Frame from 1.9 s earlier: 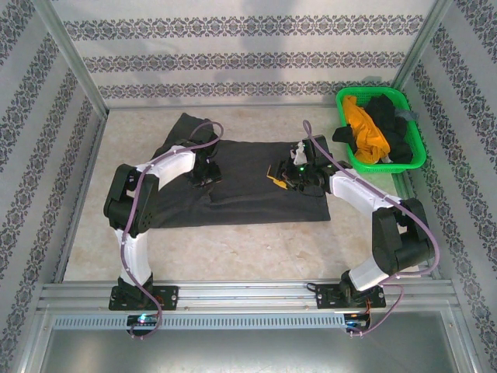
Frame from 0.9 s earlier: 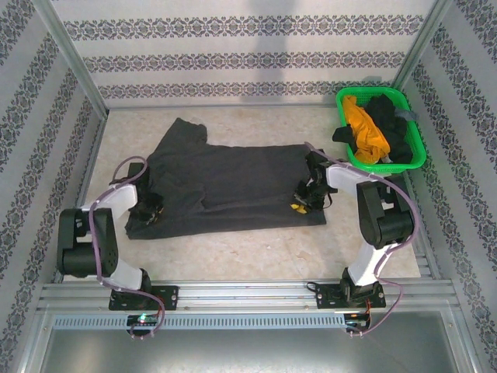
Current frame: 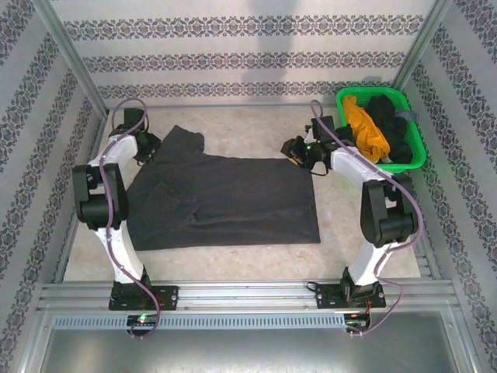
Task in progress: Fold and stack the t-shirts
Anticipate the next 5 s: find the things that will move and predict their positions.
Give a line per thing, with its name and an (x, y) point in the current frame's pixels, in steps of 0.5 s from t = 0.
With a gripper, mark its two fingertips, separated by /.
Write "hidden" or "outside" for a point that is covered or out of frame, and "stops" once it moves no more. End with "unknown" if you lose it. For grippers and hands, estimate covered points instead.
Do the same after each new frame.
dark grey t-shirt: (216, 197) (216, 197) (216, 197) (216, 197) (216, 197) (216, 197) (216, 198) (217, 203) (217, 213) stops
robot's left gripper: (150, 155)/(156, 147) (155, 138)/(162, 130) (163, 134)/(171, 126) (173, 135)/(173, 134) (173, 133)/(173, 133) (171, 138)/(171, 138) (165, 134)/(165, 134) (146, 155)/(146, 154) (129, 191)/(129, 191) (124, 208)/(125, 207) (127, 228)/(132, 223)
robot's right gripper: (282, 152)/(289, 158) (283, 148)/(290, 154) (287, 148)/(294, 154) (293, 145)/(300, 151) (308, 152)/(314, 158) (306, 155)/(310, 159) (308, 155)/(309, 155) (312, 158)/(312, 158) (316, 183)/(316, 183) (316, 193)/(316, 193) (316, 197)/(322, 202)

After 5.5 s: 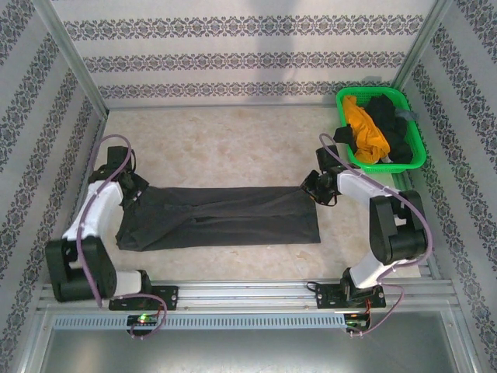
dark grey t-shirt: (217, 217) (217, 216) (217, 216) (217, 216) (218, 217) (219, 217) (221, 213) (228, 192) (230, 186) stops
robot's left gripper: (131, 200)/(140, 188) (135, 205)/(141, 196) (134, 204)/(141, 195) (136, 203)/(142, 195) (137, 201)/(141, 196) (138, 202)/(142, 196) (157, 205)/(162, 200) (169, 183)/(176, 173) (174, 168)/(181, 163) (184, 178)/(190, 176) (190, 176)/(190, 176)
robot's right gripper: (305, 189)/(312, 195) (312, 193)/(317, 200) (309, 205)/(313, 212) (308, 202)/(311, 210) (315, 206)/(315, 207) (317, 209)/(321, 215) (294, 199)/(300, 204) (304, 174)/(310, 181) (292, 145)/(302, 153) (271, 150)/(281, 157) (268, 149)/(278, 157)

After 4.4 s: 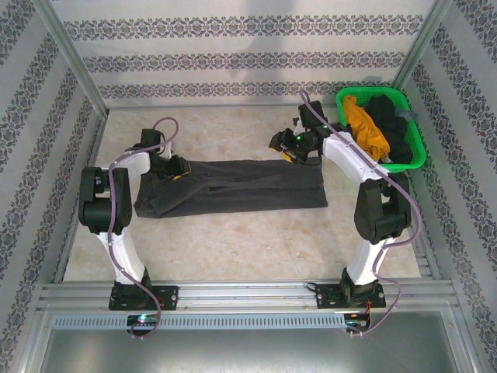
robot's left gripper: (183, 174)/(189, 171) (187, 176)/(188, 176) (181, 182)/(192, 178) (180, 180)/(186, 178) (185, 180)/(185, 180) (190, 189)/(190, 189) (196, 206)/(197, 206) (190, 212)/(200, 205) (169, 201)/(176, 194) (182, 219)/(184, 218) (159, 197)/(167, 192)
robot's right gripper: (272, 148)/(282, 155) (268, 149)/(277, 157) (268, 151)/(277, 158) (265, 156)/(275, 163) (265, 154)/(274, 162) (265, 154)/(274, 161) (266, 159)/(275, 166) (268, 163)/(277, 171) (259, 167)/(268, 174) (259, 167)/(268, 173) (251, 166)/(259, 173)

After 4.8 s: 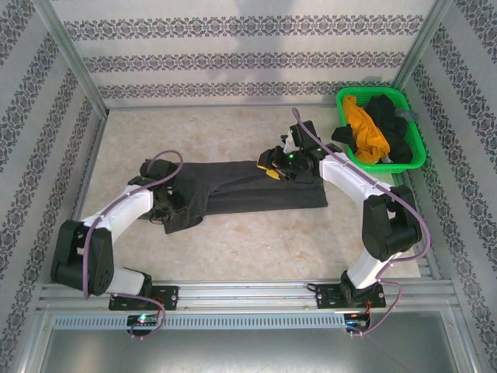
dark grey t-shirt: (227, 190) (227, 190) (227, 190) (227, 190) (227, 190) (228, 188) (229, 187) (229, 187) (232, 186) (240, 183) (248, 180)
robot's left gripper: (174, 214)/(182, 210) (150, 197)/(158, 191) (154, 199)/(161, 194) (158, 198)/(162, 195) (157, 195)/(158, 195) (150, 174)/(151, 174) (148, 175)/(151, 173) (147, 175)/(152, 170) (171, 199)/(174, 195) (184, 151)/(187, 147) (216, 133)/(221, 127)
robot's right gripper: (258, 166)/(267, 172) (244, 166)/(252, 172) (244, 166)/(252, 172) (244, 166)/(252, 172) (244, 166)/(251, 172) (247, 164)/(253, 170) (259, 167)/(266, 173) (295, 160)/(299, 164) (301, 178)/(305, 181) (294, 215)/(299, 218) (260, 226)/(266, 230)

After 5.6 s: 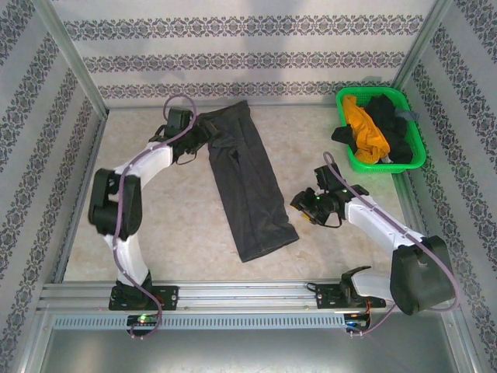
dark grey t-shirt: (246, 180) (245, 180) (240, 182) (238, 183) (236, 185) (235, 186) (233, 188) (234, 174) (234, 165) (234, 161) (234, 160)
robot's left gripper: (202, 142)/(212, 132) (212, 212)/(225, 205) (207, 243)/(220, 236) (206, 260)/(218, 252) (215, 267)/(225, 261) (215, 249)/(215, 249) (200, 260)/(200, 260) (205, 238)/(205, 238) (202, 188)/(202, 188) (207, 169)/(211, 165) (196, 193)/(205, 183)
robot's right gripper: (293, 207)/(301, 215) (286, 232)/(295, 235) (275, 242)/(275, 242) (273, 247)/(273, 248) (265, 247)/(266, 247) (263, 251)/(264, 252) (263, 261)/(264, 262) (266, 238)/(266, 238) (260, 183)/(260, 183) (255, 163)/(259, 167) (267, 169)/(278, 177)

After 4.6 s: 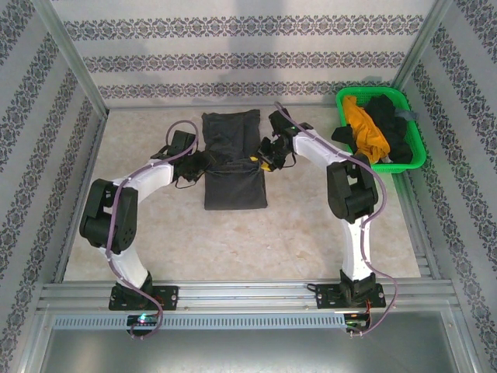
dark grey t-shirt: (234, 160) (234, 160) (234, 160) (234, 162) (235, 168) (236, 177) (238, 186) (238, 183) (238, 179) (238, 178) (231, 173)
robot's left gripper: (204, 171)/(212, 164) (197, 207)/(206, 196) (208, 210)/(214, 202) (210, 190)/(211, 189) (210, 237)/(210, 237) (209, 244)/(210, 243) (205, 200)/(205, 199) (209, 164)/(211, 162) (200, 165)/(209, 155) (226, 217)/(238, 201) (242, 202)/(244, 196)
robot's right gripper: (254, 159)/(263, 166) (265, 185)/(276, 193) (259, 201)/(268, 207) (260, 192)/(261, 192) (266, 239)/(266, 239) (270, 251)/(271, 251) (267, 195)/(267, 195) (262, 160)/(263, 161) (269, 149)/(278, 157) (273, 184)/(282, 194) (279, 186)/(287, 195)

